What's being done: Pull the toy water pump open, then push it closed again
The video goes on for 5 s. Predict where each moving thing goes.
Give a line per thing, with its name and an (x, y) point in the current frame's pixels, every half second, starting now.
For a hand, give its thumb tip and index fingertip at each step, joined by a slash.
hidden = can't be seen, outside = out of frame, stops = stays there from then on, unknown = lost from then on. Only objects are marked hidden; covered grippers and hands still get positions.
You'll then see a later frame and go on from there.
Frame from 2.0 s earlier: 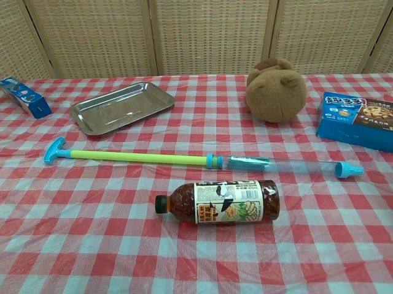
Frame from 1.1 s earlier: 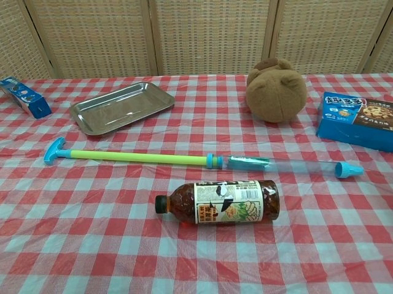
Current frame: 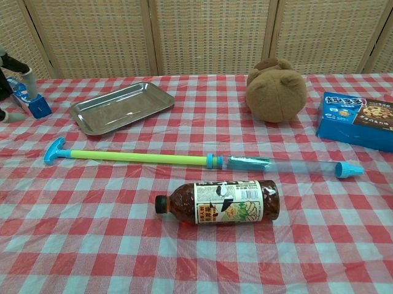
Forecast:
green and blue toy water pump: (204, 161) (204, 161) (204, 161) (204, 161) (204, 161) (204, 161) (206, 160) (198, 153) (196, 136) (198, 116) (194, 90)
left robot hand: (26, 116)/(33, 98) (67, 127)/(73, 116) (74, 147)/(80, 134) (79, 155)/(84, 145) (81, 159)/(86, 150) (83, 160)/(87, 150) (82, 151)/(87, 142) (71, 133)/(77, 124) (64, 110)/(68, 100) (59, 87)/(62, 77) (53, 68)/(55, 59)

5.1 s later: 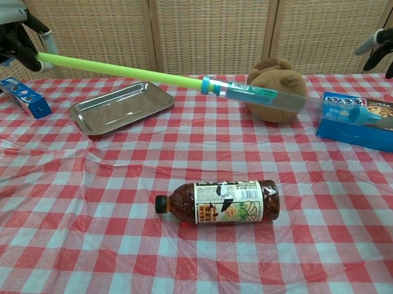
green and blue toy water pump: (193, 84) (204, 78) (209, 77) (209, 75) (201, 73) (199, 73) (196, 73) (196, 79) (203, 84) (210, 87) (209, 90)
left robot hand: (52, 65)/(53, 55) (59, 59)/(63, 49) (61, 59)/(65, 48) (60, 58)/(64, 47) (50, 59)/(53, 48) (48, 62)/(50, 51) (51, 65)/(54, 54) (65, 77)/(69, 66) (87, 87)/(90, 76) (110, 93)/(113, 82) (125, 95)/(128, 84)
right robot hand: (375, 124)/(356, 53) (356, 116)/(343, 73) (351, 117)/(343, 80) (362, 119)/(357, 84) (365, 121)/(368, 94) (363, 115)/(369, 91) (353, 112)/(360, 88) (339, 110)/(346, 85) (329, 108)/(335, 84) (320, 107)/(324, 83) (302, 110)/(307, 86)

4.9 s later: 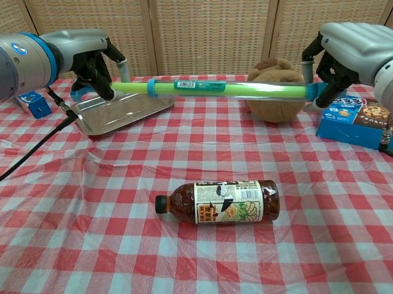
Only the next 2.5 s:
green and blue toy water pump: (209, 89) (210, 92) (218, 101) (216, 129) (221, 138) (221, 138)
left robot hand: (123, 94)/(127, 83) (131, 98)/(133, 86) (135, 100)/(139, 87) (121, 109)/(132, 89) (103, 110)/(118, 75) (25, 119)/(45, 38)
right robot hand: (304, 109)/(309, 85) (297, 112)/(301, 89) (293, 117)/(294, 91) (308, 125)/(295, 81) (336, 138)/(318, 75) (376, 162)/(348, 74)

